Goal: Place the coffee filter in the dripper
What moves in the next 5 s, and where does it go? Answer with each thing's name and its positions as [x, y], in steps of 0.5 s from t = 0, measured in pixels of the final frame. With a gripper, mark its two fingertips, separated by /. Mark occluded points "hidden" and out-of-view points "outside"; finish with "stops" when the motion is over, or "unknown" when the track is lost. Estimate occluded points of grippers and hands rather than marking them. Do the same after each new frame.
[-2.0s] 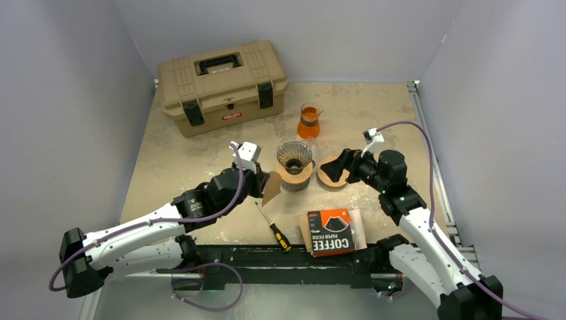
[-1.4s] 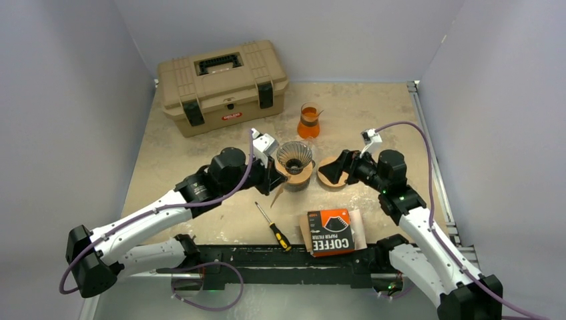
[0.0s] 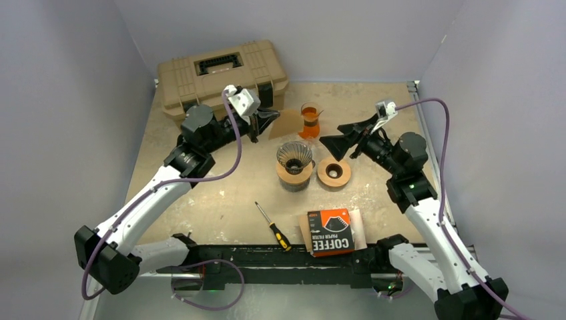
brown paper coffee filter: [286, 124] [282, 136] [288, 146] [288, 150] [287, 150] [286, 149] [282, 153] [281, 153] [281, 153] [282, 151] [284, 149]
robot's left gripper: [279, 112]/[279, 112] [277, 130]/[278, 130] [280, 141]/[280, 142] stops
robot's right gripper: [321, 136]/[338, 126] [313, 140]/[324, 124] [308, 143]/[317, 126] [302, 146]/[310, 130] [299, 147]/[307, 131] [300, 146]/[309, 130] [297, 151]/[304, 135] [296, 153]/[302, 136] [295, 154]/[301, 139] [297, 152]/[303, 137] [298, 146]/[303, 134]

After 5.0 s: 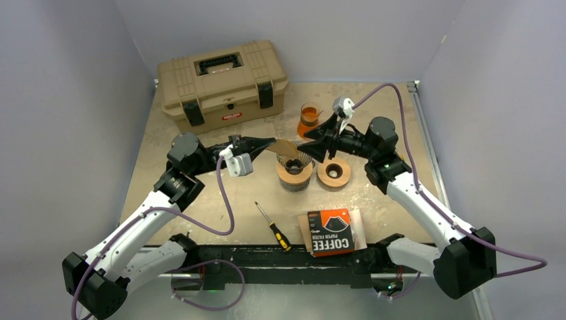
brown paper coffee filter: [284, 149] [281, 149] [280, 144] [283, 138] [285, 138] [285, 142] [285, 146] [285, 149] [291, 138] [294, 131] [296, 125]
robot's left gripper: [276, 139]/[276, 140] [276, 139]/[276, 140] [274, 133]/[274, 134] [274, 132]/[274, 132] [273, 133]/[274, 134] [273, 133]/[274, 134] [275, 136]/[275, 136] [278, 134]/[278, 135] [263, 112]/[280, 139] [250, 127]/[273, 133] [243, 139]/[268, 140]
robot's right gripper: [297, 146]/[303, 134] [294, 147]/[298, 135] [294, 149]/[299, 139] [292, 149]/[296, 140] [301, 138]/[308, 129] [297, 147]/[305, 133] [293, 149]/[299, 138] [293, 149]/[293, 149] [300, 141]/[300, 141] [305, 131]/[305, 131] [302, 129]/[302, 129]

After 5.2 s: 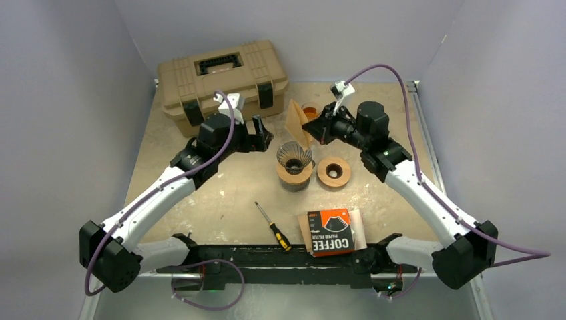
brown paper coffee filter: [297, 123] [299, 129] [301, 138] [298, 149] [297, 149] [297, 150] [297, 149] [297, 147] [296, 146] [296, 142] [296, 150]
robot's left gripper: [247, 134]/[272, 135] [262, 130]/[283, 132] [276, 129]/[296, 132] [282, 128]/[301, 130] [286, 133]/[299, 135] [276, 135]/[285, 137] [276, 135]/[296, 139] [275, 140]/[290, 142] [287, 145]/[291, 145] [288, 142]/[289, 142] [293, 145]/[294, 145]
robot's right gripper: [303, 125]/[303, 125] [304, 131]/[304, 131] [305, 138]/[305, 138] [300, 143]/[300, 143] [300, 142]/[300, 142] [299, 144]/[299, 144] [298, 143]/[298, 143] [297, 142]/[297, 142] [296, 141]/[297, 140] [303, 139]/[307, 139] [296, 141]/[305, 139]

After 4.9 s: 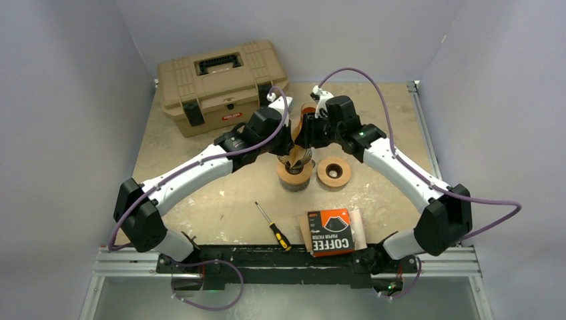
brown paper coffee filter: [296, 150] [295, 147] [295, 143] [296, 143] [295, 141] [292, 139] [293, 144] [295, 152] stops
robot's left gripper: [293, 144]/[293, 145] [289, 140]/[290, 140] [283, 140]/[284, 140] [288, 141]/[289, 142] [287, 138]/[288, 138] [281, 138]/[281, 138] [280, 141]/[281, 141] [276, 142]/[284, 143] [267, 142]/[285, 143] [268, 147]/[283, 148] [270, 151]/[282, 151]
robot's right gripper: [296, 141]/[305, 139] [300, 142]/[304, 142] [306, 142]/[310, 141] [298, 143]/[311, 140] [299, 141]/[313, 138] [300, 144]/[313, 140] [300, 145]/[315, 140] [306, 139]/[320, 137] [305, 140]/[319, 138] [306, 149]/[315, 148] [307, 152]/[312, 151]

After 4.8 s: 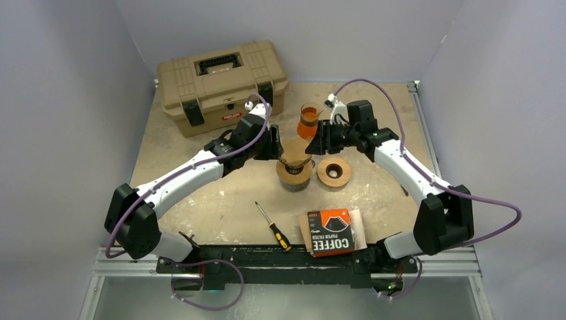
robot's right gripper: [306, 151]/[313, 149] [307, 153]/[312, 153] [307, 156]/[311, 155] [308, 156]/[312, 155] [307, 153]/[315, 150] [304, 151]/[315, 148] [293, 155]/[305, 152] [297, 159]/[303, 157] [298, 156]/[299, 156] [298, 156]/[299, 156] [298, 154]/[306, 152]

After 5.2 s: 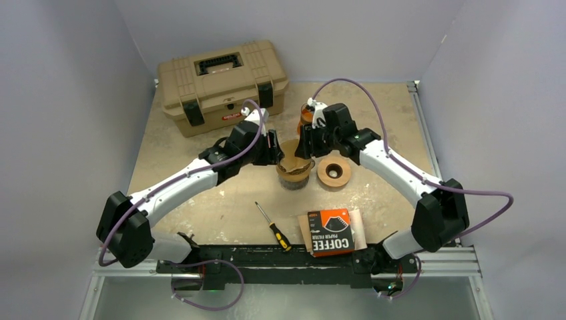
robot's left gripper: [269, 154]/[282, 155] [264, 151]/[284, 152] [260, 146]/[284, 148] [254, 142]/[279, 145] [253, 135]/[278, 139] [252, 132]/[277, 135] [248, 140]/[274, 141] [228, 137]/[254, 137] [225, 140]/[251, 143] [220, 138]/[245, 142] [217, 138]/[243, 140]
robot's right gripper: [296, 153]/[307, 150] [301, 146]/[315, 143] [305, 146]/[322, 143] [307, 146]/[325, 146] [305, 144]/[323, 146] [307, 143]/[325, 145] [325, 137]/[344, 140] [324, 149]/[334, 153] [313, 152]/[321, 155] [304, 159]/[311, 161] [301, 163]/[308, 165]

